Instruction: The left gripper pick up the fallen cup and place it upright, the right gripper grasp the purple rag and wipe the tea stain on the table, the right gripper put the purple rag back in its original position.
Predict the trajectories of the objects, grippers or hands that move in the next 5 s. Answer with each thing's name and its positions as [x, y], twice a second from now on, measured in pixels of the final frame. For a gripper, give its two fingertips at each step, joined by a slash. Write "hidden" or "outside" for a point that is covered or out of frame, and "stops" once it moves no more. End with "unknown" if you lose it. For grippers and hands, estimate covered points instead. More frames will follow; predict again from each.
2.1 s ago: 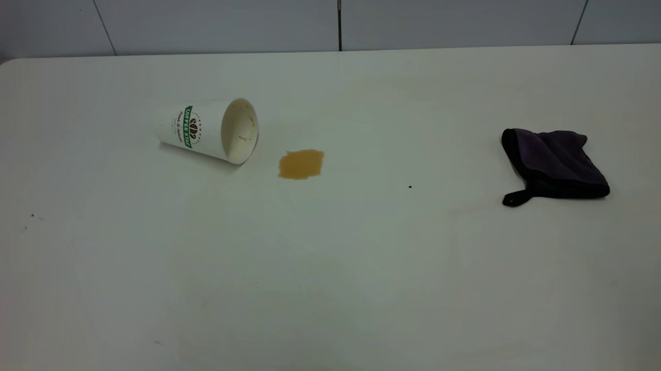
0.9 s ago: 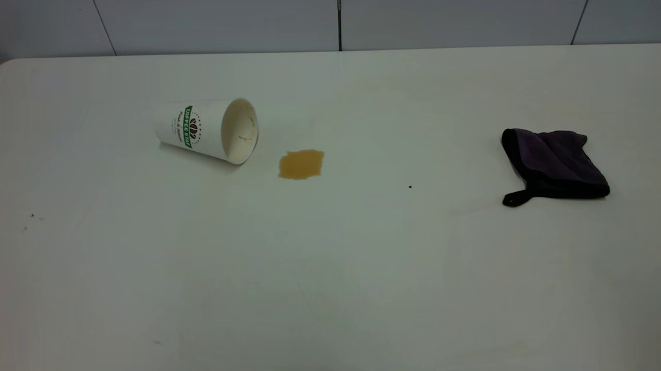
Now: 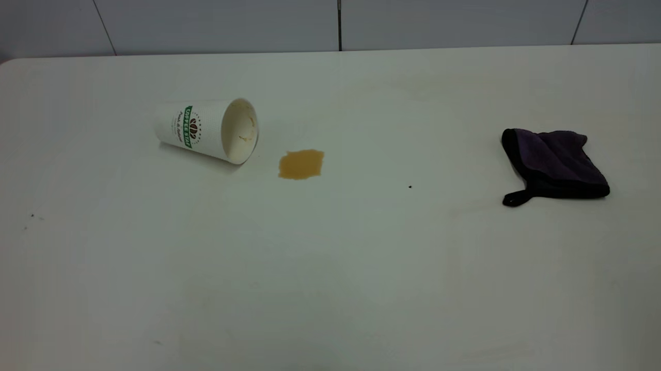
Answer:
white paper cup: [209, 130] [209, 130] [209, 130] [208, 130] [207, 130] [205, 131] [201, 126] [186, 88] [172, 34] [181, 55] [182, 95]
robot's left gripper: outside outside outside outside/[102, 19] [166, 40]/[212, 75] [201, 81]/[237, 113] [188, 84]/[215, 108] [185, 45]/[185, 45] [137, 0]/[137, 0] [146, 27]/[146, 27] [151, 73]/[155, 72]

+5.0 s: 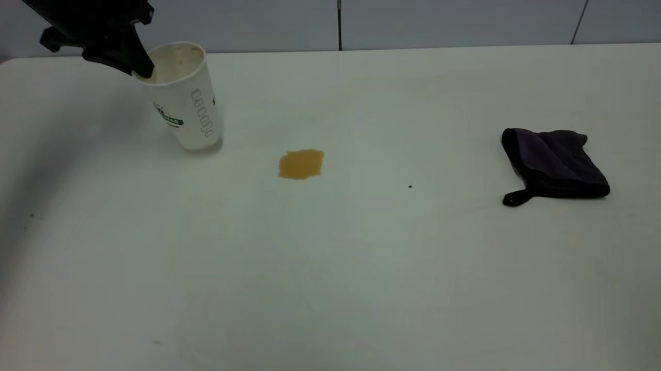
robot's left gripper: [149, 72]/[152, 71] [140, 68]/[175, 57] outside outside outside stops

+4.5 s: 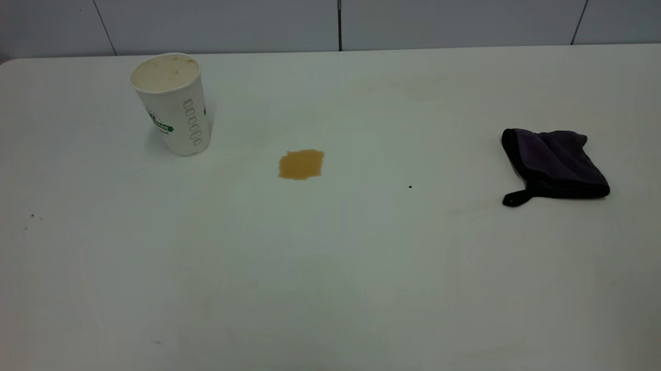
purple rag: [555, 165] [555, 165] [555, 165] [555, 165] [555, 165] [555, 165] [555, 165] [551, 164] [470, 175] [342, 196] [289, 188]
robot's right gripper: outside outside outside outside outside [570, 97]/[628, 94] [518, 126]/[564, 121] [524, 151]/[546, 148] [455, 153]/[458, 152] [311, 191]/[314, 190] [245, 186]/[248, 185]

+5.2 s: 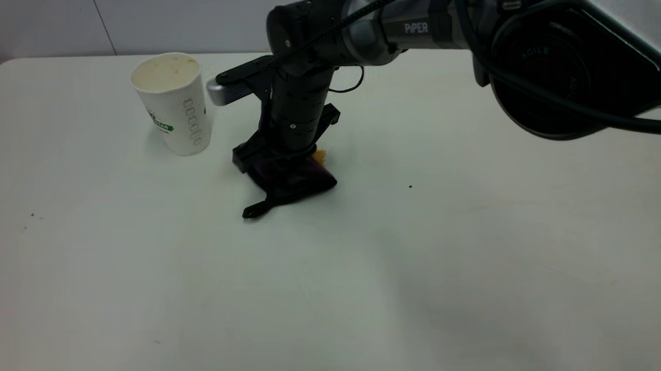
purple rag: [285, 175] [281, 174] [276, 172] [320, 166] [425, 153] [531, 141] [554, 141] stops
robot's right gripper: [259, 165]/[262, 164] [336, 133]/[339, 132] [275, 155]/[278, 153] [268, 141]/[271, 140] [390, 123]/[393, 122] [511, 126]/[521, 127] [526, 82]/[572, 84] outside outside stops

